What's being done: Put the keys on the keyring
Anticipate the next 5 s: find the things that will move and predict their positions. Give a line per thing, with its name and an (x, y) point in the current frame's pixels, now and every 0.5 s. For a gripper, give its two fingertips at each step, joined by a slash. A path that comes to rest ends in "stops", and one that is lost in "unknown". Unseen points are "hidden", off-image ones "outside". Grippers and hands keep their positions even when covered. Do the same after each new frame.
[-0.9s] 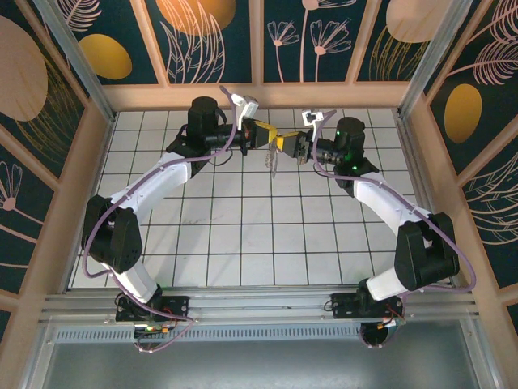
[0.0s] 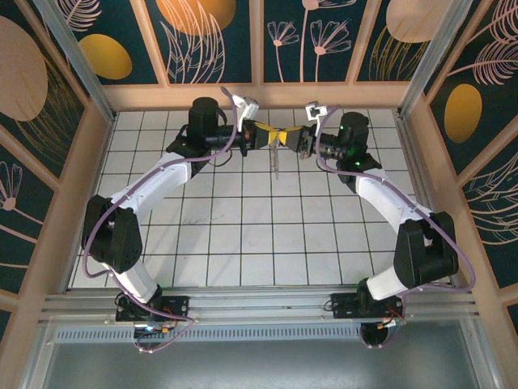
metal keyring holder plate: (274, 156) (275, 156) (275, 158) (276, 158) (275, 157) (273, 153) (270, 148) (270, 145) (269, 159) (267, 166) (267, 166)
key with black tag: (281, 132) (281, 133) (281, 136) (282, 135) (283, 134) (280, 134) (277, 134) (273, 152) (270, 182) (263, 192) (256, 191)
robot's left gripper: (276, 133)/(276, 133) (275, 134)/(275, 134) (276, 135)/(276, 135) (275, 134)/(275, 134) (277, 135)/(277, 135) (266, 131)/(274, 138) (244, 127)/(257, 131) (241, 128)/(254, 131) (241, 131)/(254, 133) (243, 133)/(256, 135) (226, 141)/(247, 142)
robot's right gripper: (280, 134)/(280, 134) (281, 135)/(281, 135) (280, 138)/(280, 138) (279, 137)/(279, 137) (284, 136)/(284, 135) (285, 138)/(285, 138) (279, 135)/(279, 135) (274, 141)/(274, 141) (267, 177)/(267, 177) (261, 194)/(266, 195) (284, 175)/(300, 175)

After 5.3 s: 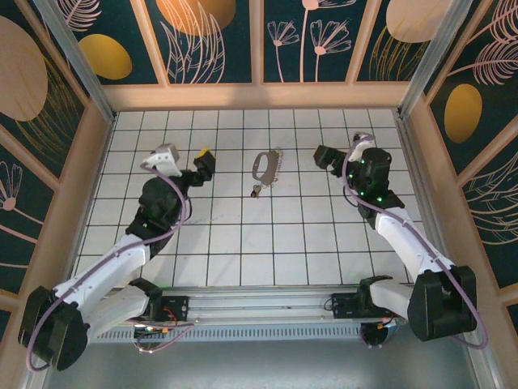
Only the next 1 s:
robot's left gripper: (178, 150)/(206, 147) (131, 184)/(161, 174) (133, 188)/(163, 180)
robot's right gripper: (319, 148)/(342, 154) (357, 158)/(384, 169) (351, 181)/(378, 187)

